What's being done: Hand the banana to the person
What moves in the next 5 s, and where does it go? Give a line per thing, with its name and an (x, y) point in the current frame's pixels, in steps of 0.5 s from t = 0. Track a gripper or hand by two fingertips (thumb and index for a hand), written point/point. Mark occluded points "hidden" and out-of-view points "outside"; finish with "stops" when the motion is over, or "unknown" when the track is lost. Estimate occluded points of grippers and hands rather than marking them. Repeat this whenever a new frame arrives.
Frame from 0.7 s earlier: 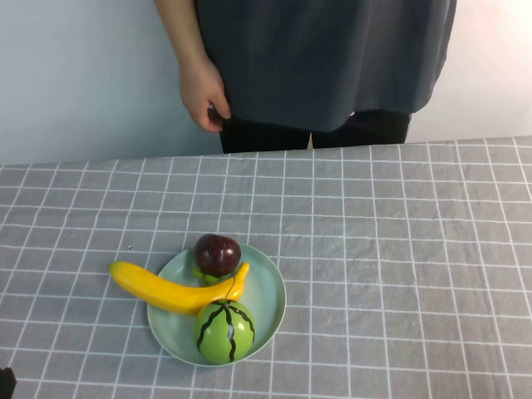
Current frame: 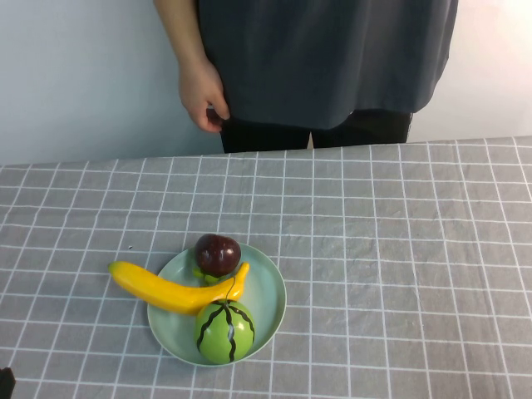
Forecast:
person's hand: (226, 117)/(219, 131) (225, 117)/(218, 131) (223, 117)/(217, 128) (221, 116)/(216, 124) (220, 115)/(214, 122) (219, 111)/(214, 120) (216, 109)/(211, 119) (215, 108)/(211, 119) (217, 110)/(216, 121) stops
robot's left gripper: outside outside outside (23, 370)/(23, 370) (86, 361)/(86, 361) (131, 321)/(131, 322) (159, 269)/(145, 311) (160, 290)/(138, 327) (158, 291)/(142, 317) (157, 294)/(141, 320) (154, 301)/(143, 319)

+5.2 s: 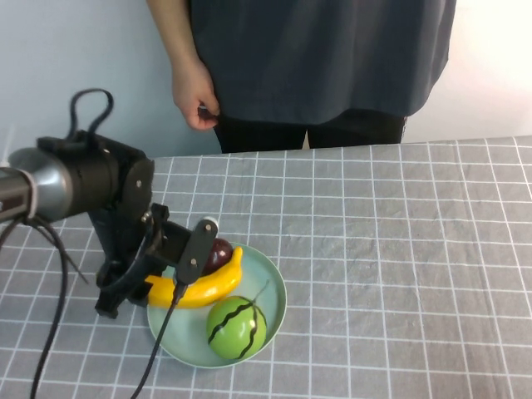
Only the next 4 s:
yellow banana: (174, 289) (181, 168) (175, 108) (173, 98) (166, 91) (166, 88) (187, 95) (201, 91) (194, 93)
small green striped watermelon: (236, 327) (252, 306) (258, 284) (259, 287) (258, 300) (257, 306) stops
person's hand: (216, 114)/(215, 123) (187, 111)/(217, 129) (170, 91)/(192, 133) (177, 77)/(183, 131) (172, 73)/(174, 126) (171, 74)/(171, 124) (194, 83)/(193, 131) (208, 80)/(206, 128) (200, 83)/(199, 129)
robot's left gripper: (152, 288)/(140, 306) (182, 183)/(188, 207) (157, 122)/(172, 140) (138, 117)/(169, 150) (45, 75)/(63, 86) outside outside (10, 349)/(10, 349) outside

